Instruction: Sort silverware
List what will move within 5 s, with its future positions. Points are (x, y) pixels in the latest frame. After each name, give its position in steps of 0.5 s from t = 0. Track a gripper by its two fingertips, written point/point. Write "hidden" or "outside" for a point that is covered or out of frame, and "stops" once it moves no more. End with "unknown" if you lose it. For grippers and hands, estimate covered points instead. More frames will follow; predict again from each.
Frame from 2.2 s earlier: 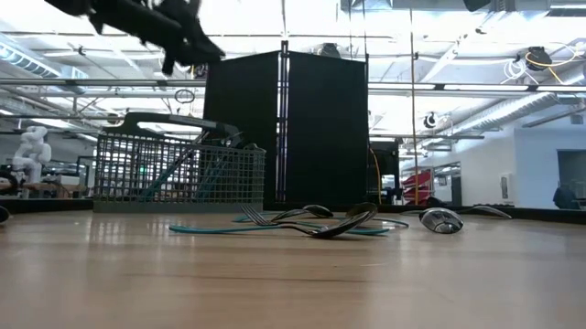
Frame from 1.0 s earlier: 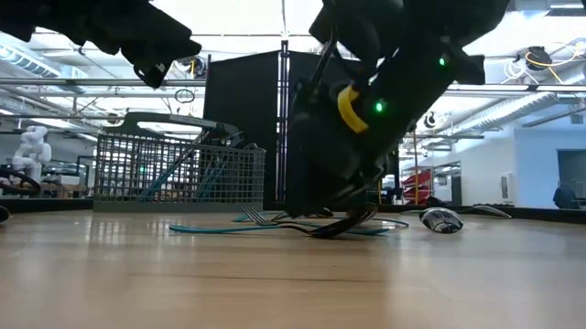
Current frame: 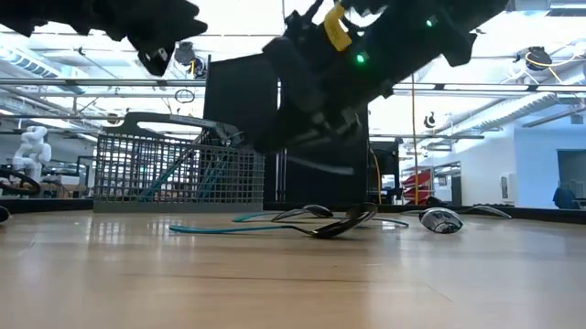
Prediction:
teal-handled fork: (286, 154) (289, 116) (292, 93) (293, 96) (278, 98) (238, 82) (219, 98) (221, 143) (214, 163) stops
robot's left gripper: (205, 27)/(199, 13) (219, 63)/(222, 51) (247, 87)/(252, 69) (283, 95)/(292, 72) (289, 75)/(289, 75) (250, 44)/(250, 44) (232, 99)/(232, 99) (238, 120)/(238, 120) (225, 120)/(236, 118) (213, 75)/(220, 66) (213, 73)/(207, 55)
robot's right gripper: (258, 146)/(259, 146) (271, 83)/(271, 83) (272, 87)/(272, 87) (276, 87)/(276, 87) (275, 72)/(280, 75) outside/(336, 1) (334, 1)/(347, 14) (337, 20)/(349, 29) (337, 21)/(349, 30) (339, 25)/(351, 34) (338, 24)/(349, 35)

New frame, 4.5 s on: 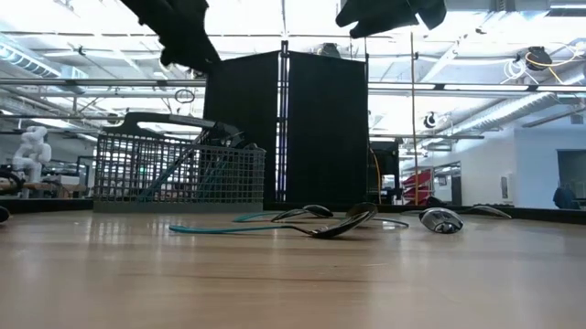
teal-handled fork: (337, 218) (337, 218) (337, 218) (335, 218) (321, 214) (297, 188) (270, 139) (243, 90) (240, 103) (242, 131) (244, 156)
teal-handled spoon: (358, 215) (358, 215) (358, 215) (357, 215) (351, 211) (347, 199) (368, 209) (389, 220) stops
robot's left gripper: (213, 75)/(220, 66) (213, 73)/(207, 55) (303, 173)/(299, 178) (326, 199)/(324, 199) (311, 225)/(310, 226) (271, 185)/(271, 185) (231, 93)/(231, 93) (235, 74)/(235, 74) (234, 90)/(234, 90) (234, 113)/(234, 113) (242, 130)/(238, 131)
robot's right gripper: (339, 25)/(351, 34) (338, 24)/(349, 35) outside/(394, 13) (409, 8)/(412, 24) (401, 15)/(407, 30) (400, 13)/(406, 29) (407, 10)/(411, 27) (411, 12)/(415, 28) (411, 21)/(416, 31) (422, 38)/(429, 46) (423, 38)/(430, 47)

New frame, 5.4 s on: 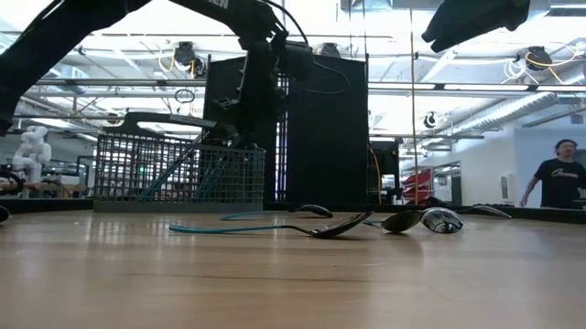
teal-handled spoon: (277, 228) (277, 228) (277, 228) (277, 228) (277, 228) (277, 228) (278, 228) (283, 228) (277, 195) (265, 140) (253, 86)
robot's left gripper: (247, 128)/(238, 131) (244, 97)/(237, 101) (244, 77)/(239, 84) (242, 62)/(235, 64) (158, 189)/(125, 193) (257, 195)/(241, 199) (276, 221)/(265, 225) (276, 233)/(272, 235) (284, 174)/(284, 174) (249, 18)/(249, 18) (240, 49)/(240, 49)
robot's right gripper: (424, 40)/(432, 48) (425, 41)/(432, 49) (419, 32)/(427, 44) (418, 14)/(425, 35) (433, 6)/(435, 31) (425, 16)/(429, 38) (426, 17)/(431, 39) (421, 17)/(427, 38) (429, 23)/(434, 42) (435, 29)/(439, 47) (399, 40)/(409, 47)

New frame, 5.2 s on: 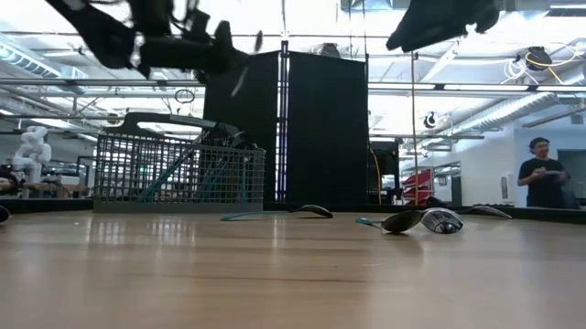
teal-handled spoon: (248, 64) (254, 89) (260, 115) (256, 127) (252, 134) (232, 162) (228, 166) stops
robot's left gripper: (252, 59)/(252, 59) (268, 97)/(268, 97) (270, 109)/(270, 109) (262, 120)/(262, 120) (261, 122)/(263, 122) (262, 111)/(265, 108) (266, 60)/(268, 59) (292, 87)/(290, 84) (343, 111)/(341, 111) (351, 139)/(349, 138) (271, 93)/(269, 92)
robot's right gripper: (388, 48)/(402, 49) (385, 88)/(399, 81) (381, 109)/(394, 100) (382, 112)/(394, 103) (382, 111)/(394, 102) (382, 111)/(394, 102) (381, 111)/(393, 103) (385, 126)/(395, 118) (421, 144)/(429, 134) (454, 154)/(464, 143) (450, 186)/(453, 178)

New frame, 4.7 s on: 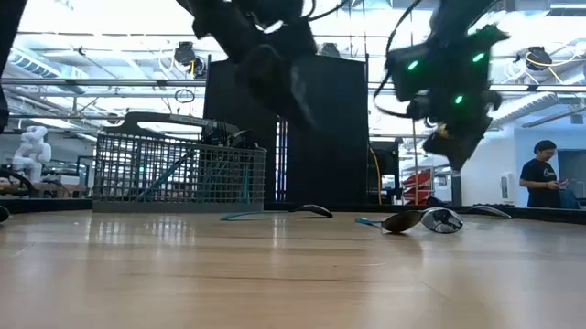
teal-handled spoon: (461, 212) (461, 212) (461, 212) (443, 194) (395, 149) (355, 112) (346, 105) (339, 99) stops
robot's left gripper: (310, 131)/(308, 130) (264, 70)/(263, 68) (268, 85)/(267, 84) (267, 83)/(266, 81) (273, 77)/(270, 79) (321, 73)/(319, 85) (337, 89)/(335, 100) (336, 98)/(333, 110) (332, 106)/(329, 117) (330, 112)/(330, 112) (329, 113)/(329, 113)
robot's right gripper: (459, 169)/(467, 157) (456, 188)/(458, 181) (461, 208)/(464, 203) (474, 204)/(474, 204) (398, 159)/(398, 159) (355, 114)/(355, 114) (342, 98)/(342, 98) (337, 93)/(337, 93) (335, 93)/(335, 93) (335, 94)/(335, 94) (333, 94)/(334, 99)

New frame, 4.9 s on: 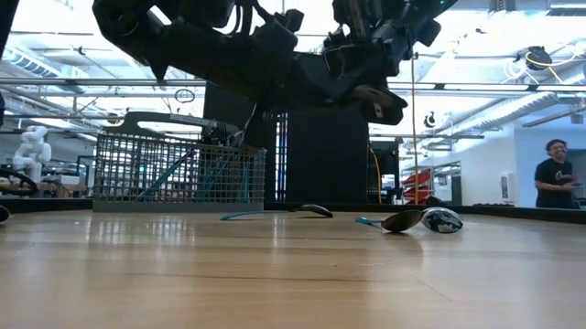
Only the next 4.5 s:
teal-handled spoon: (342, 98) (339, 101) (309, 72) (266, 43) (258, 62) (259, 80) (260, 97) (261, 104) stops
robot's left gripper: (330, 113)/(330, 113) (328, 118)/(328, 118) (311, 94)/(311, 94) (267, 46)/(267, 46) (264, 61)/(264, 61) (260, 92)/(260, 92) (266, 105)/(266, 105) (269, 109)/(269, 109) stops
robot's right gripper: (334, 96)/(335, 97) (338, 80)/(344, 101) (386, 88)/(392, 100) (400, 113)/(405, 119) (401, 127)/(405, 133) (396, 123)/(401, 130) stops

